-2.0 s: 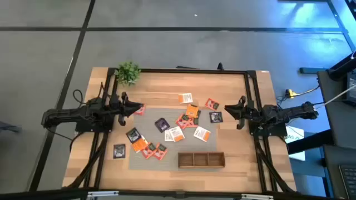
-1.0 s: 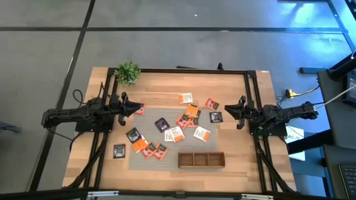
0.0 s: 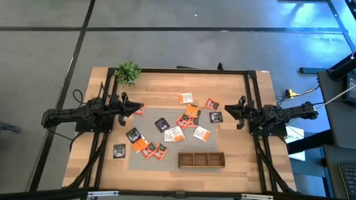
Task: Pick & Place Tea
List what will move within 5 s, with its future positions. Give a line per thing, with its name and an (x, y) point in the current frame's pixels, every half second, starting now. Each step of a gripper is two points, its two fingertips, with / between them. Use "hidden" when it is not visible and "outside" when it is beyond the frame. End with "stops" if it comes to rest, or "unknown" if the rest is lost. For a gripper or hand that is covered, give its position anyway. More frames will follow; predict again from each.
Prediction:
robot's left gripper: (141, 105)/(141, 108) (141, 105)/(141, 108) (141, 105)/(141, 108) (140, 101)/(140, 102) (141, 98)/(141, 99) (152, 96)/(152, 98) (177, 99)/(177, 102) (194, 105)/(194, 108) (206, 109)/(206, 111) (211, 113)/(212, 115) (214, 117)/(214, 119)
robot's right gripper: (224, 108)/(225, 106) (224, 108)/(225, 106) (224, 108)/(225, 106) (226, 106)/(226, 104) (226, 107)/(225, 104) (228, 100)/(229, 96) (229, 99)/(229, 96) (227, 101)/(228, 97) (225, 102)/(226, 99) (225, 102)/(229, 101) (220, 116)/(227, 115)

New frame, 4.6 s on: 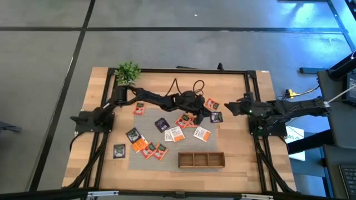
robot's left gripper: (212, 113)/(212, 115) (214, 117)/(214, 119) (211, 115)/(212, 118) (210, 116)/(211, 119) (213, 115)/(214, 118) (210, 118)/(211, 120) (210, 118)/(210, 120) (209, 118)/(210, 121) (209, 118)/(210, 121) (208, 110)/(209, 113) (196, 105)/(197, 108)
robot's right gripper: (224, 105)/(229, 104) (220, 116)/(227, 116) (219, 117)/(227, 117) (219, 117)/(227, 117) (219, 119)/(227, 119) (219, 119)/(227, 119) (215, 119)/(223, 119) (214, 119)/(220, 118) (216, 118)/(218, 118) (216, 116)/(216, 116) (221, 115)/(221, 115)

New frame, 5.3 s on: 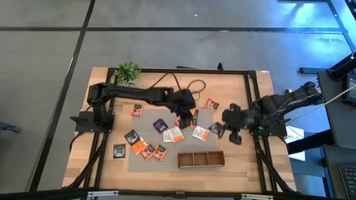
black tea packet: (216, 128) hidden hidden hidden hidden hidden hidden hidden hidden hidden (216, 153)
robot's left gripper: (193, 119)/(194, 122) (196, 130)/(196, 133) (195, 138)/(195, 142) (194, 140)/(194, 143) (194, 140)/(194, 143) (194, 140)/(195, 143) (195, 140)/(195, 143) (195, 139)/(195, 142) (195, 137)/(195, 140) stops
robot's right gripper: (222, 130)/(222, 130) (222, 148)/(222, 148) (219, 152)/(219, 152) (220, 154)/(220, 154) (221, 157)/(221, 157) (224, 164)/(224, 164) (220, 156)/(220, 156) (221, 152)/(221, 152) (220, 152)/(220, 151) (220, 153)/(220, 151) (219, 151)/(218, 147)

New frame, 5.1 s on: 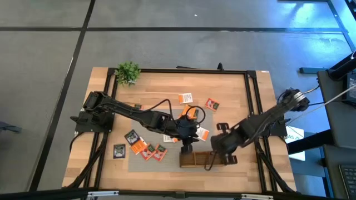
robot's left gripper: (198, 137)/(199, 140) (196, 125)/(197, 127) (195, 108)/(195, 108) (189, 107)/(189, 107) (188, 108)/(188, 108) (197, 105)/(197, 105) stops
robot's right gripper: (218, 149)/(218, 145) (217, 124)/(218, 121) (214, 111)/(217, 107) (214, 100)/(221, 95) (214, 106)/(221, 103) (211, 104)/(216, 102) (212, 106)/(216, 102) (212, 106)/(214, 103) (212, 107)/(214, 105) stops

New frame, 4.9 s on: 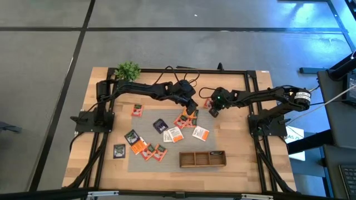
red tea packet: (211, 104) (205, 105) (202, 105) (201, 105) (201, 105) (199, 105) stops
robot's left gripper: (198, 105)/(198, 105) (199, 108)/(199, 108) (196, 103)/(196, 103) (195, 102)/(197, 103) (193, 102)/(196, 104) (192, 103)/(195, 104) stops
robot's right gripper: (213, 106)/(213, 106) (207, 106)/(207, 105) (204, 106)/(204, 106) (204, 106)/(204, 105) (203, 105)/(203, 105) (201, 105)/(202, 104) (196, 103)/(197, 103) (196, 104)/(196, 104) (199, 106)/(201, 104) (200, 106)/(205, 105) (199, 107)/(203, 106)

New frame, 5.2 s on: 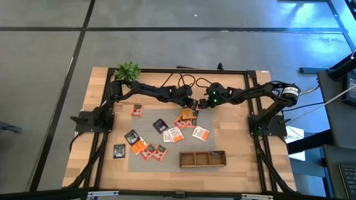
red tea packet: (197, 105) (197, 105) (197, 104) (197, 101) (201, 98) hidden hidden hidden hidden hidden hidden
robot's left gripper: (190, 105)/(193, 106) (190, 105)/(193, 106) (190, 105)/(193, 106) (194, 92)/(196, 94) (184, 91)/(186, 94) (179, 104)/(181, 107) (178, 117)/(180, 120) (177, 121)/(180, 124) stops
robot's right gripper: (199, 107)/(203, 106) (200, 106)/(202, 106) (201, 106)/(201, 106) (200, 99)/(200, 99) (208, 99)/(208, 99) (211, 121)/(211, 121) (208, 144)/(208, 144) (204, 151)/(204, 151) stops

